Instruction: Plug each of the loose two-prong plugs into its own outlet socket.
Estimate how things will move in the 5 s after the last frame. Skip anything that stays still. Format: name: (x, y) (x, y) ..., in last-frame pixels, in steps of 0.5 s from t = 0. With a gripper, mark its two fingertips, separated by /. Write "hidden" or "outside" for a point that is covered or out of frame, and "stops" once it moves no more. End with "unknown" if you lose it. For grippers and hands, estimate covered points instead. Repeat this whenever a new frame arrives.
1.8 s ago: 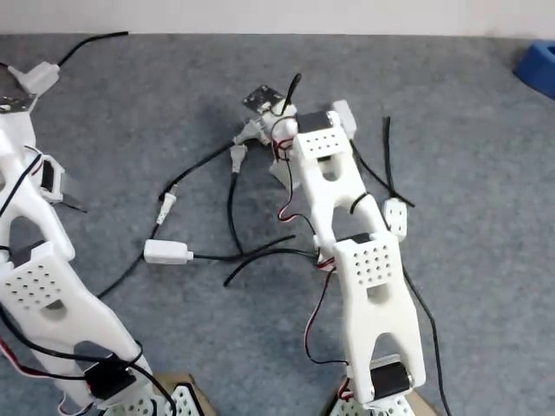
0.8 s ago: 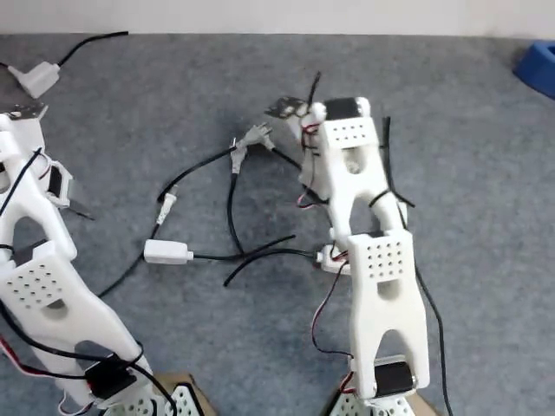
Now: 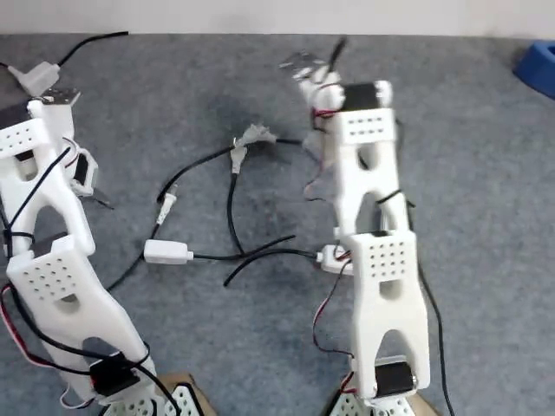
white two-prong plug with black cord: (264, 136) (258, 135) (275, 145) (292, 155) (309, 166) (305, 167) (302, 169) (302, 165) (303, 159) (297, 154) (285, 199)
white two-prong plug with black cord: (250, 137) (249, 138) (248, 147) (248, 156) (247, 165) stops
left gripper: (67, 211)/(114, 208) (67, 211)/(114, 208) (65, 211)/(112, 209) (64, 212)/(111, 210) (62, 212)/(109, 211) (62, 212)/(109, 211) (62, 212)/(109, 211) (62, 212)/(109, 211) (62, 209)/(110, 207) (70, 184)/(121, 185) (109, 158)/(154, 165)
right gripper: (321, 146)/(330, 143) (272, 146)/(281, 142) (290, 156)/(299, 152) (308, 166)/(316, 162) (325, 177)/(334, 172) (318, 177)/(326, 172) (311, 178)/(319, 172) (310, 175)/(318, 169) (312, 169)/(319, 163) (305, 165)/(313, 159) (290, 212)/(299, 207)

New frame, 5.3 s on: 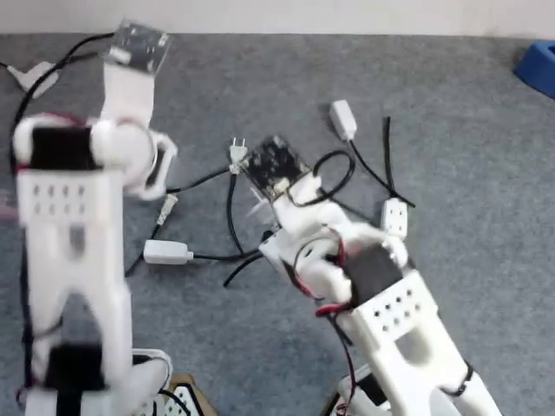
white two-prong plug with black cord: (267, 213) (249, 208) (245, 225) (244, 229) (247, 227) (251, 232) (253, 237) hidden hidden hidden (366, 245)
left gripper: (132, 163)/(163, 179) (166, 204)/(225, 224) (175, 200)/(232, 220) (177, 199)/(234, 219) (198, 205)/(252, 230) (197, 209)/(252, 234) (190, 216)/(247, 237) (185, 221)/(243, 242) (179, 224)/(238, 244) (166, 223)/(225, 241) (166, 222)/(224, 239)
right gripper: (269, 231)/(278, 224) (252, 229)/(262, 223) (248, 243)/(258, 238) (248, 247)/(258, 242) (249, 246)/(259, 241) (252, 248)/(262, 242) (268, 243)/(277, 238) (298, 235)/(307, 231) (330, 218)/(339, 214) (357, 224)/(367, 221) (369, 244)/(377, 237)

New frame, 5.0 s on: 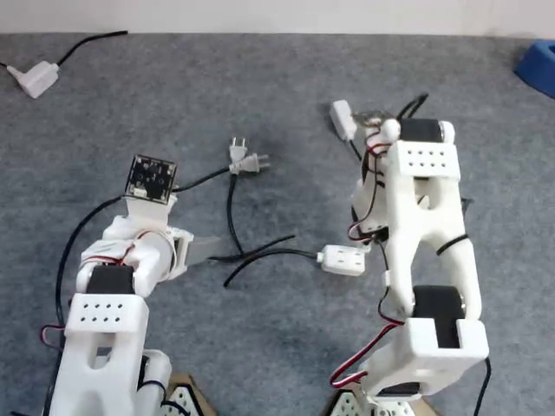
white two-prong plug with black cord: (366, 245) (362, 260) (362, 255) (362, 254) (358, 253) (356, 252) (356, 251) (356, 250) (357, 241) (358, 236) (359, 243)
right gripper: (369, 244)/(377, 237) (367, 257)/(375, 250) (366, 253)/(374, 247) (366, 256)/(374, 249) (362, 256)/(370, 249) (360, 255)/(368, 248) (358, 253)/(366, 247) (356, 252)/(365, 246) (357, 244)/(366, 237) (360, 238)/(368, 232) (362, 245)/(370, 239)

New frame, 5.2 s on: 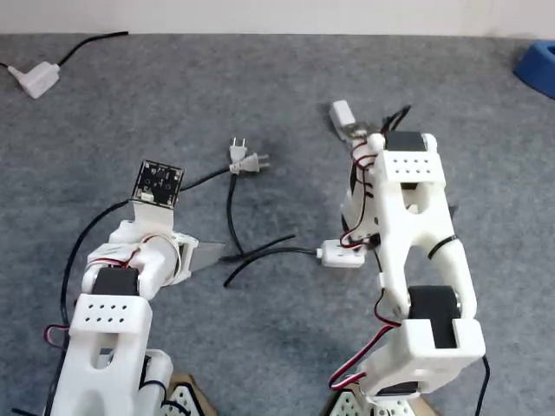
right gripper: (362, 248)/(370, 242) (360, 251)/(368, 244) (360, 251)/(368, 244) (363, 253)/(370, 246) (366, 256)/(374, 249) (362, 249)/(370, 242) (359, 248)/(367, 241) (356, 252)/(366, 244) stops

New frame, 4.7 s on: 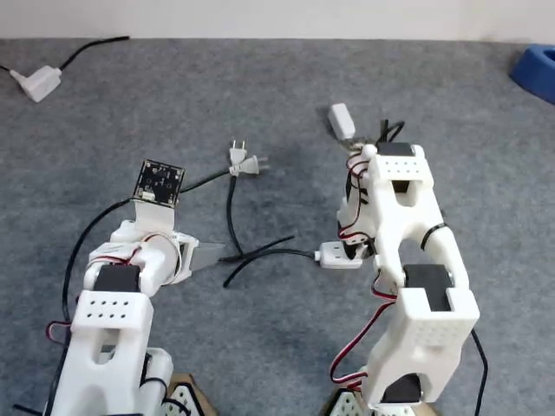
left gripper: (171, 226)/(227, 244) (171, 226)/(227, 244) (188, 230)/(244, 257) (257, 257)/(277, 309) (325, 257)/(328, 314) (336, 245)/(341, 303) (337, 241)/(339, 276) (336, 240)/(337, 267) (339, 241)/(339, 269) (319, 218)/(322, 245) (223, 153)/(238, 174)
right gripper: (352, 258)/(363, 249) (355, 252)/(376, 244) (382, 218)/(408, 217) (477, 225)/(502, 234) (460, 248)/(484, 257) (460, 254)/(485, 262) (459, 256)/(484, 263) (457, 255)/(482, 263) (455, 254)/(480, 262) (449, 255)/(474, 261) (436, 256)/(461, 261)

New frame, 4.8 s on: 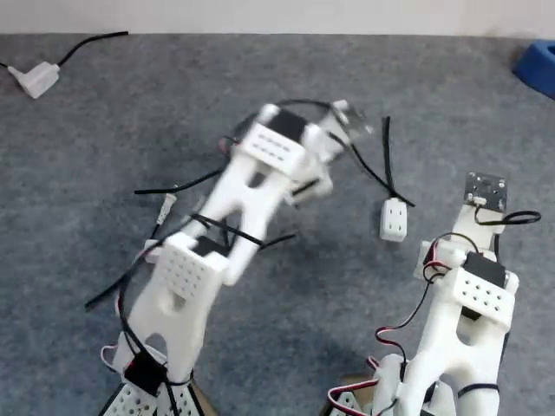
left gripper: (285, 180)/(296, 206) (130, 113)/(153, 127) (45, 88)/(69, 94) (24, 104)/(59, 112) (9, 146)/(53, 151) (44, 164)/(98, 162) (124, 170)/(170, 179) (177, 186)/(215, 212) (180, 206)/(217, 240) (261, 208)/(279, 239) (266, 178)/(279, 199)
right gripper: (441, 256)/(467, 261) (428, 257)/(453, 260) (419, 260)/(444, 263) (417, 265)/(442, 268) (410, 268)/(435, 270) (407, 248)/(433, 250) (428, 229)/(452, 236) (439, 235)/(464, 244) (423, 248)/(447, 256) (471, 273)/(492, 286) (478, 266)/(498, 280)

